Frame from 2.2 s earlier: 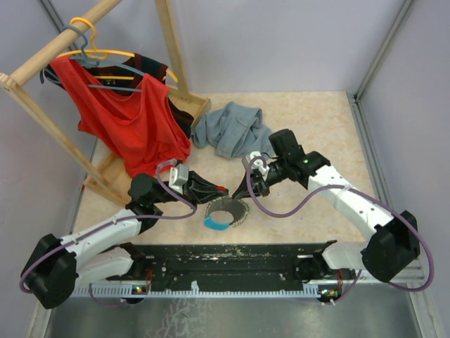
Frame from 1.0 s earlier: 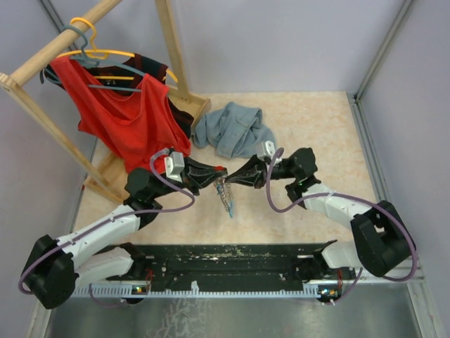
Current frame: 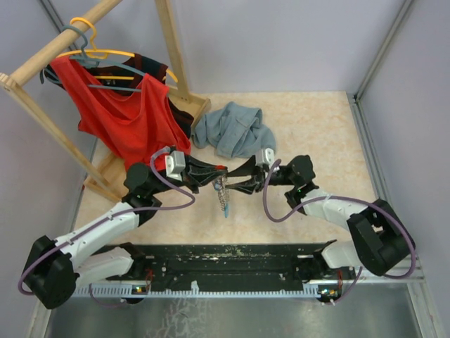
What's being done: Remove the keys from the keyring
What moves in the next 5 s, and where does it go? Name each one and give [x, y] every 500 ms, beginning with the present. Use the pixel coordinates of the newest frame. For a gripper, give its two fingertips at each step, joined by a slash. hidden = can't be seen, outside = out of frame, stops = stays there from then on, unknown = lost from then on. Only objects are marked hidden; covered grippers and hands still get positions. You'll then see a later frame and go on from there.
large metal keyring with blue handle: [223, 196] [225, 201] [226, 205] [227, 209] [224, 208] [221, 208] [220, 203] [220, 199] [221, 200] [224, 204] [224, 204]
key with red tag: [221, 168] [222, 174] [223, 179] [224, 183] [225, 184] [225, 184] [224, 180] [223, 177] stops
key with blue tag: [217, 187] [218, 192] [219, 197] [220, 201] hidden hidden hidden hidden hidden hidden hidden
robot's left gripper: [227, 169]/[227, 169] [228, 176]/[228, 176] [229, 181]/[229, 181] [230, 186]/[230, 186] [230, 187]/[230, 187] [230, 186]/[230, 186] [230, 182]/[230, 182] [228, 177]/[228, 177] stops
robot's right gripper: [225, 185]/[224, 176] [230, 181]/[228, 167] [230, 194]/[227, 181] [232, 195]/[228, 183] [227, 190]/[225, 183] [227, 192]/[224, 184] [224, 189]/[223, 184] [225, 191]/[223, 185] [227, 188]/[225, 181] [226, 187]/[225, 180] [226, 185]/[225, 181]

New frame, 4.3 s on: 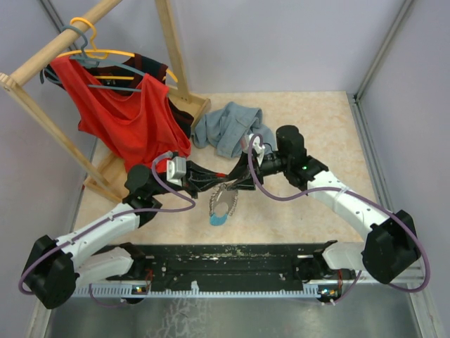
large metal keyring with blue handle: [224, 204] [224, 204] [224, 204] [225, 203] [228, 200] [230, 200] [231, 202] [238, 195] [244, 186] [243, 185] [243, 208]
key with red tag: [222, 176] [222, 176] [223, 177] [221, 178] [215, 180] [212, 177] [209, 173] [205, 165] [203, 152] hidden [197, 180]
key with blue tag: hidden hidden hidden hidden hidden hidden hidden [228, 189] hidden hidden [219, 213]
key with green tag: hidden hidden hidden hidden hidden [223, 191] [222, 189] [224, 188] hidden hidden [231, 187]
robot's left gripper: [228, 177]/[228, 177] [228, 177]/[228, 177] [228, 177]/[228, 177] [227, 178]/[227, 178] [219, 180]/[219, 180] [218, 178]/[218, 178] [213, 171]/[213, 171] [212, 164]/[212, 164] [209, 154]/[209, 154] [191, 162]/[191, 162] [182, 175]/[189, 161]
robot's right gripper: [226, 187]/[225, 180] [226, 186]/[225, 181] [225, 183]/[225, 182] [225, 184]/[225, 184] [229, 183]/[229, 182] [229, 183]/[229, 183] [229, 185]/[229, 184] [234, 175]/[234, 175] [245, 166]/[245, 166] stops

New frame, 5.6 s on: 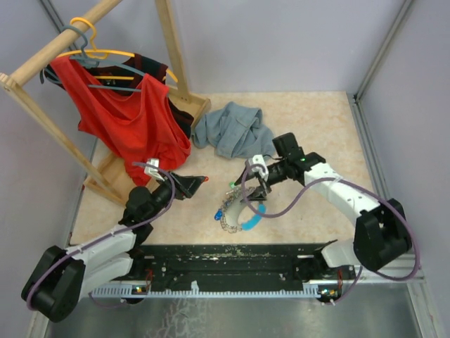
key with blue tag: [219, 213] [219, 213] [219, 213] [219, 215] hidden hidden [240, 200] stops
key with green tag: [231, 187] hidden hidden hidden hidden hidden [235, 200] [236, 204] [237, 207] hidden hidden
robot's left gripper: [194, 177]/[203, 177] [181, 175]/[191, 179] [175, 173]/[186, 177] [176, 175]/[186, 179] [198, 192]/[204, 197] [217, 196]/[220, 204] [232, 195]/[233, 203] [237, 201]/[237, 208] [237, 203]/[237, 211] [239, 204]/[239, 213] [240, 204]/[241, 211]
robot's right gripper: [239, 200]/[234, 185] [229, 215]/[225, 204] [221, 213]/[220, 206] [219, 206]/[219, 206] [227, 191]/[227, 191] [236, 185]/[236, 185] [239, 189]/[239, 189] [240, 190]/[240, 190] stops

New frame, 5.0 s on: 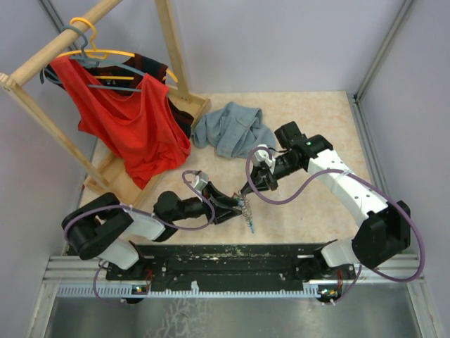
large metal keyring with blue handle: [247, 212] [246, 213] [256, 204] [251, 207] [247, 211] [240, 203] [233, 188] [225, 183] [214, 186] stops
key with blue tag: [240, 203] [240, 204] [241, 206] [239, 204] [234, 206] [230, 199] [229, 185] [227, 179] [225, 177] [228, 181] [228, 180]
key with green tag: hidden hidden hidden hidden [231, 213] [225, 213] [223, 208] [223, 205] [221, 207] stops
robot's left gripper: [240, 204]/[242, 211] [244, 201]/[245, 207] [246, 205]/[246, 205] [243, 204]/[243, 204] [236, 207]/[236, 207] [232, 201]/[232, 201] [232, 182]/[232, 182] [230, 175]/[230, 175] [228, 172]/[228, 172] [231, 176]/[231, 176] [231, 176]/[231, 176]
robot's right gripper: [241, 193]/[241, 192] [241, 193]/[241, 192] [241, 193]/[241, 192] [241, 189]/[240, 188] [241, 187]/[240, 186] [242, 191]/[239, 185] [242, 189]/[240, 182] [239, 184]/[238, 175] [236, 187]/[234, 177] [233, 191]/[232, 181] [231, 183]/[230, 176]

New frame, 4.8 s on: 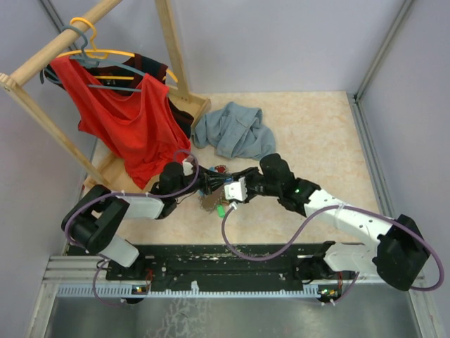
large metal keyring with blue handle: [214, 189] [214, 189] [214, 190] [217, 194] [224, 197] [224, 201] stops
key with blue tag: [229, 180] [228, 180] [227, 179] hidden [229, 182] [230, 189] stops
key with green tag: [221, 210] [221, 210] [221, 210] [219, 214] [223, 213] [218, 216] [217, 217] stops
robot's left gripper: [231, 176]/[231, 176] [231, 176]/[231, 176] [231, 179]/[229, 172] [222, 187]/[221, 182] [201, 170]/[208, 183] [217, 184]/[219, 196] [222, 182]/[223, 194] [230, 183]/[232, 194] [231, 188]/[232, 192] [232, 191]/[232, 191] [232, 192]/[232, 192]
robot's right gripper: [233, 183]/[231, 175] [230, 181]/[229, 178] [229, 179]/[229, 178] [232, 182]/[232, 181] [232, 179]/[232, 178] [232, 185]/[232, 185] [232, 187]/[232, 186] [233, 187]/[233, 186] [233, 186]/[233, 186] [234, 191]/[232, 183] [232, 190]/[231, 182]

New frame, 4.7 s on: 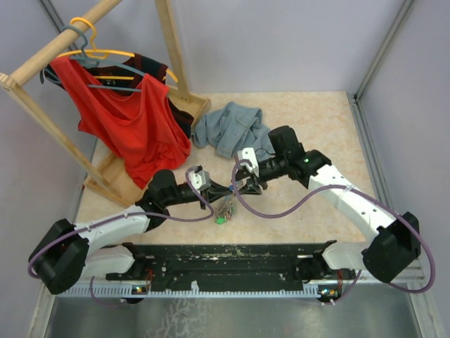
large metal keyring with blue handle: [226, 204] [226, 204] [226, 205] [226, 207] [235, 195] [246, 196] [248, 200] [241, 197] [237, 198] [238, 200] [234, 196]
key with blue tag: [232, 188] [231, 189] [231, 188] [234, 190] [235, 184] [236, 180] [237, 180] [239, 180] stops
key with green tag: [221, 220] [219, 220] [220, 220] [219, 221] [222, 208] [230, 203] [232, 203] [227, 206] [231, 214] [242, 220] [247, 213]
robot's left gripper: [232, 192]/[232, 192] [232, 192]/[232, 192] [232, 191]/[232, 191] [225, 188]/[227, 193] [229, 190]/[230, 196] [228, 183]/[229, 188] [227, 188]/[228, 191] [226, 189]/[227, 192] [230, 184]/[231, 188] [234, 188]/[234, 191] [238, 189]/[238, 191]
robot's right gripper: [234, 193]/[232, 182] [232, 189]/[231, 183] [231, 189]/[230, 188] [233, 193]/[233, 193] [231, 182]/[231, 182] [234, 180]/[234, 180] [236, 182]/[236, 181] [238, 179]/[237, 178] [238, 182]/[238, 181] stops

